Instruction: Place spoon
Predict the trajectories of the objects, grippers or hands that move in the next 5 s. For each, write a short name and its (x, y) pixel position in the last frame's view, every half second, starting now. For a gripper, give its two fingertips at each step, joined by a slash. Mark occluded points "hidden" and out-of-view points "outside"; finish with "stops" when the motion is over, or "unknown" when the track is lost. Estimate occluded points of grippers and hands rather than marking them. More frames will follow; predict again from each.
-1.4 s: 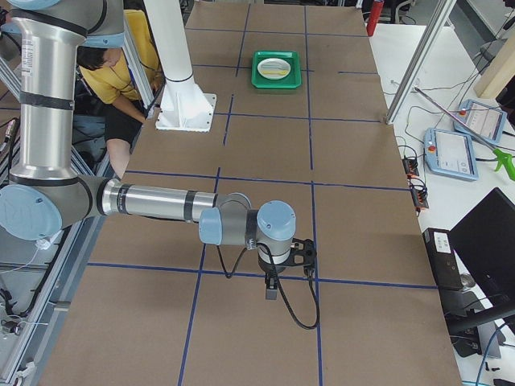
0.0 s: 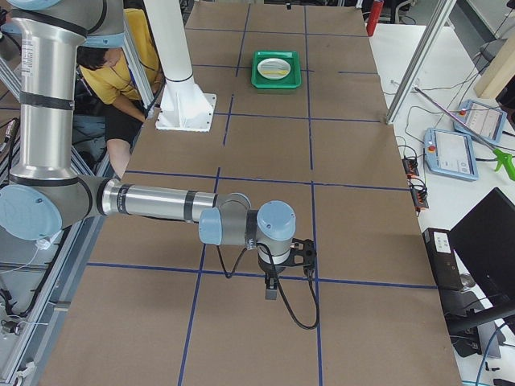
yellow plastic spoon: (274, 72) (274, 72) (274, 72) (274, 72) (274, 72) (275, 72) (276, 72) (279, 74) (278, 78) (276, 83) (276, 83)
right gripper (far arm): (289, 9)/(289, 7) (283, 37)/(283, 35) (278, 64)/(278, 62) (273, 72)/(273, 69) (271, 75)/(271, 72) (272, 74)/(272, 72) (273, 74)/(273, 72) (276, 76)/(276, 74) (276, 78)/(276, 76) (275, 78)/(275, 75) (285, 57)/(285, 55)

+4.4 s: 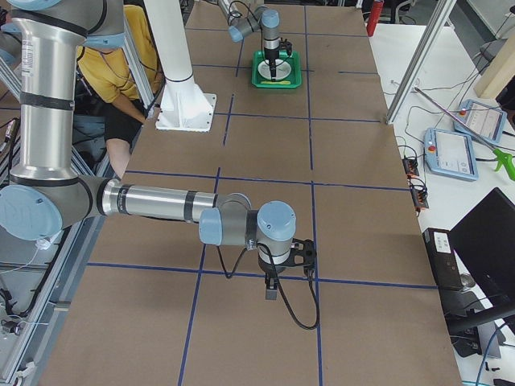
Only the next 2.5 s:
right gripper (far arm): (274, 81)/(274, 78) (283, 62)/(283, 60) (291, 22)/(291, 19) outside outside outside

